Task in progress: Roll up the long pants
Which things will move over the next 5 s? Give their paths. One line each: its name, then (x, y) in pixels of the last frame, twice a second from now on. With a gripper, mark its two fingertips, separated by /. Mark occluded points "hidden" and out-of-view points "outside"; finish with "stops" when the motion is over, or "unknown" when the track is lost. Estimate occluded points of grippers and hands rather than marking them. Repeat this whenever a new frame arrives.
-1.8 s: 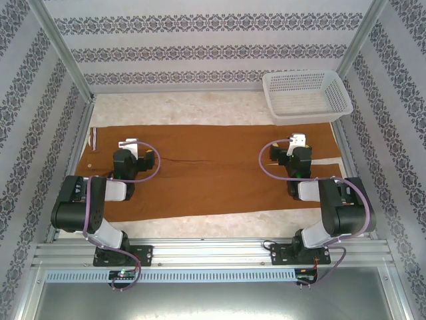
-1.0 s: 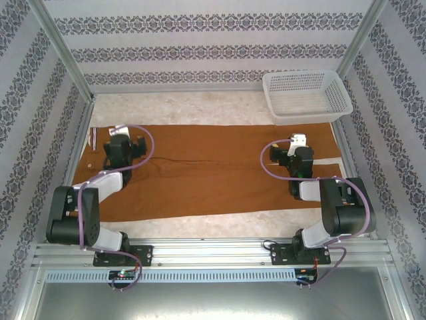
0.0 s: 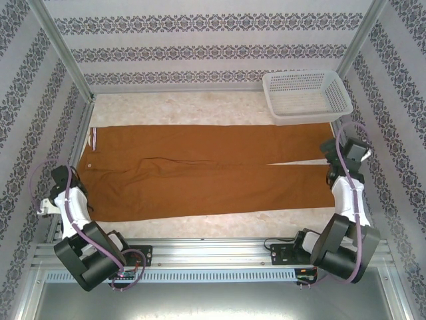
brown long pants: (205, 171) (205, 171) (204, 173) (204, 173) (204, 173) (204, 172) (204, 171) (204, 171) (204, 167) (205, 154) (206, 145)
robot's left gripper: (72, 229)/(74, 204) (79, 227)/(79, 205) (74, 205)/(74, 205) (74, 203)/(74, 203) (74, 203)/(74, 203) (75, 202)/(75, 202) (77, 198)/(77, 198) (78, 197)/(78, 197) (79, 196)/(79, 196) (76, 182)/(76, 181) (72, 152)/(72, 152)
robot's right gripper: (328, 144)/(341, 163) (330, 165)/(337, 185) (324, 189)/(327, 207) (318, 203)/(320, 222) (317, 209)/(319, 226) (319, 219)/(319, 219) (321, 209)/(322, 214) (314, 219)/(315, 228) (316, 221)/(316, 221) (328, 174)/(328, 174) (329, 141)/(329, 141)

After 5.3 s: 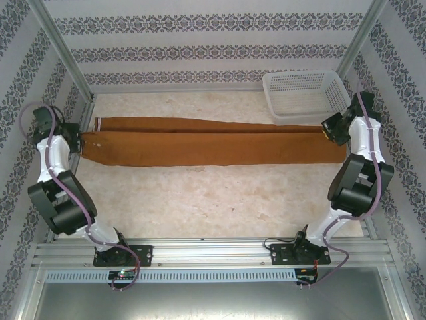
brown long pants: (208, 143) (206, 141) (206, 140) (206, 140) (206, 140) (206, 145) (205, 155) (205, 159) stops
robot's left gripper: (77, 137)/(77, 137) (86, 125)/(86, 125) (82, 127)/(83, 115) (116, 140)/(116, 140) (108, 149)/(108, 149) (107, 158)/(107, 158) (100, 181)/(104, 174) (98, 177)/(107, 156) (98, 177)/(107, 155) (96, 175)/(105, 152) (96, 174)/(105, 152)
robot's right gripper: (327, 133)/(327, 134) (324, 121)/(324, 121) (325, 115)/(332, 121) (307, 139)/(308, 139) (305, 151)/(305, 151) (307, 160)/(307, 160) (303, 169)/(321, 175) (325, 151)/(347, 159) (323, 162)/(339, 167) (326, 163)/(326, 164) (326, 163)/(346, 172)

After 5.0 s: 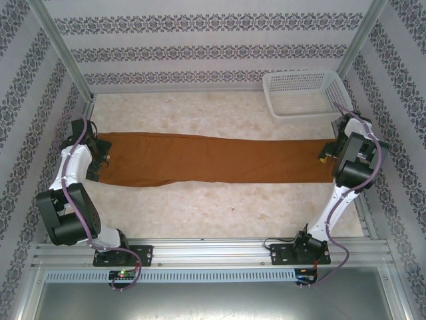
brown long pants: (205, 160) (206, 161) (207, 161) (208, 162) (201, 157) (185, 150) (167, 149) (160, 152) (153, 155) (151, 157) (150, 159)
robot's left gripper: (96, 174)/(105, 152) (96, 174)/(105, 152) (95, 175)/(104, 152) (95, 174)/(104, 152) (95, 171)/(103, 148) (91, 168)/(99, 143) (75, 149)/(81, 122) (74, 153)/(79, 125) (74, 155)/(80, 128) (76, 158)/(82, 130) (92, 148)/(92, 148)
robot's right gripper: (326, 163)/(346, 172) (325, 164)/(341, 171) (326, 166)/(339, 172) (333, 167)/(334, 167) (303, 125)/(304, 125) (216, 112)/(216, 112) (143, 99)/(144, 99) (122, 118)/(122, 118) (125, 120)/(125, 120) (116, 118)/(127, 132) (156, 122)/(156, 122)

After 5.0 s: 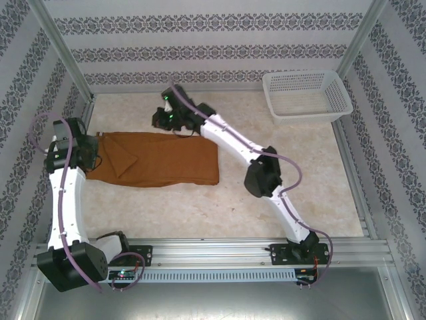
brown long pants: (150, 159) (150, 159) (150, 159) (150, 159) (151, 159) (152, 157) (162, 146) (185, 149) stops
robot's left gripper: (92, 148)/(92, 148) (142, 145)/(142, 145) (151, 153)/(151, 153) (134, 164)/(134, 164) (104, 167)/(104, 167) (125, 167)/(125, 167) (151, 149)/(151, 149) (171, 137)/(171, 137) (170, 134)/(185, 121) (155, 129)/(172, 113) (153, 151)/(168, 134)
robot's right gripper: (155, 123)/(155, 123) (198, 144)/(198, 144) (201, 151)/(201, 151) (212, 158)/(212, 158) (214, 159)/(215, 159) (210, 144)/(211, 144) (210, 159)/(210, 159) (170, 194)/(170, 194) (169, 197)/(186, 182) (187, 189)/(197, 171) (187, 216)/(191, 197)

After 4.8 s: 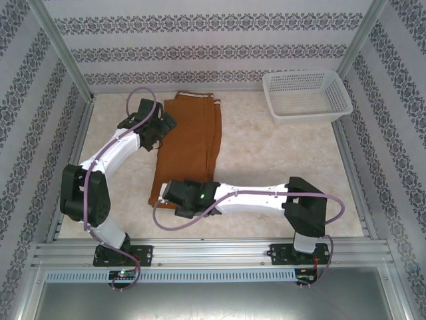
brown long pants: (187, 151) (187, 151) (187, 151) (188, 144) (188, 138) (189, 135) (190, 133) stops
robot's left gripper: (154, 141)/(171, 124) (149, 165)/(162, 148) (148, 165)/(162, 146) (148, 165)/(162, 145) (148, 165)/(162, 145) (148, 165)/(162, 145) (151, 158)/(155, 153) (161, 166)/(162, 166) (169, 165)/(169, 165) (161, 162)/(161, 162) (164, 161)/(164, 160)
robot's right gripper: (183, 206)/(188, 187) (187, 215)/(189, 197) (185, 214)/(184, 196) (180, 202)/(180, 199) (182, 186)/(182, 186) (182, 179)/(182, 179) (181, 173)/(181, 173) (183, 164)/(183, 163) (187, 162)/(187, 162) (185, 165)/(194, 156) (194, 168)/(205, 158)

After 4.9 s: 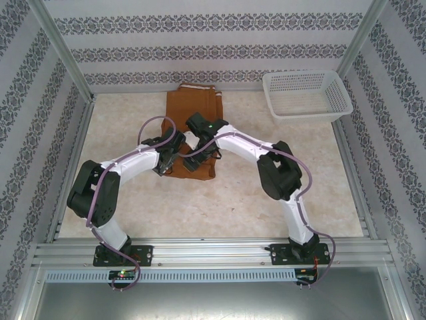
robot's left gripper: (163, 163)/(163, 163) (164, 162)/(164, 162) (164, 162)/(164, 162) (164, 162)/(164, 162) (164, 162)/(164, 162) (164, 162)/(164, 162) (163, 161)/(163, 161) (162, 157)/(164, 155) (156, 147)/(171, 128) (149, 157)/(163, 137) (154, 158)/(167, 138)
robot's right gripper: (190, 167)/(201, 157) (193, 174)/(205, 162) (200, 168)/(201, 167) (205, 166)/(209, 162) (199, 168)/(208, 156) (193, 191)/(198, 176) (190, 176)/(192, 161) (192, 167)/(192, 166) (196, 164)/(196, 163) (191, 158)/(191, 158) (191, 161)/(191, 160)

